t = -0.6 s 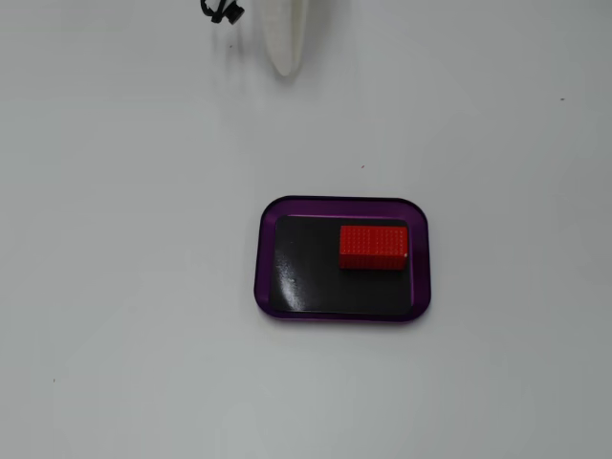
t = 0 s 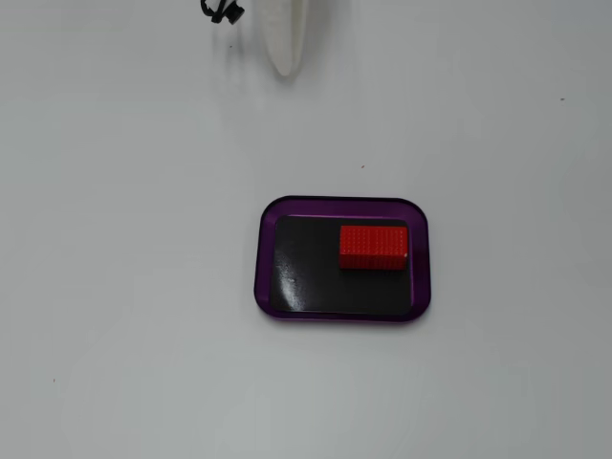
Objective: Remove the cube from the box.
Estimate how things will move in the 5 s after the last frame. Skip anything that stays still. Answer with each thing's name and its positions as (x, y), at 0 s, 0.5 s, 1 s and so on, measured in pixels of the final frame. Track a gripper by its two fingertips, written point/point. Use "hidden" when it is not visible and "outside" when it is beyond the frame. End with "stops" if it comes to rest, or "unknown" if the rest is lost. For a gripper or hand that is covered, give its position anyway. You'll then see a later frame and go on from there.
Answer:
red rectangular block: (373, 248) (373, 248) (373, 248) (373, 248) (373, 248) (373, 248) (373, 248) (373, 247) (373, 239) (373, 193) (371, 84)
white robot gripper: (285, 75)/(293, 71) (295, 61)/(300, 56) (305, 47)/(308, 42) (320, 88)/(322, 77) (339, 166)/(340, 144) (359, 243)/(359, 212) (365, 275)/(367, 235) (378, 269)/(379, 232) (385, 257)/(385, 226) (382, 211)/(382, 184) (383, 98)/(382, 77)

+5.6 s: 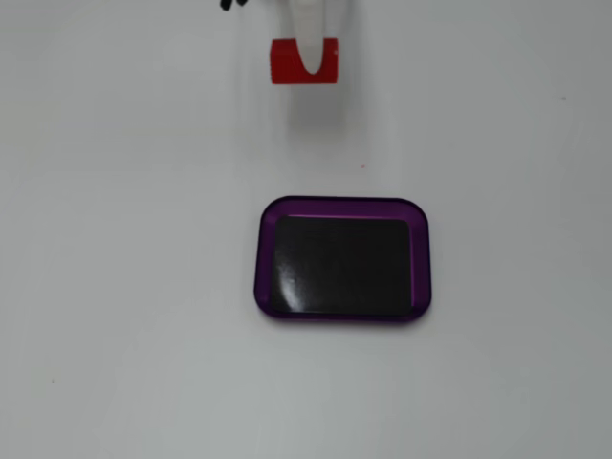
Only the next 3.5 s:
red rectangular block: (304, 61) (308, 88) (308, 101) (303, 99) (303, 99) (303, 96) (301, 83) (303, 87)
white robot gripper: (313, 73)/(313, 54) (316, 98)/(315, 80) (317, 106)/(317, 88) (316, 99)/(317, 80) outside (309, 84)/(313, 78) (303, 68)/(307, 64) (313, 61)/(315, 57)

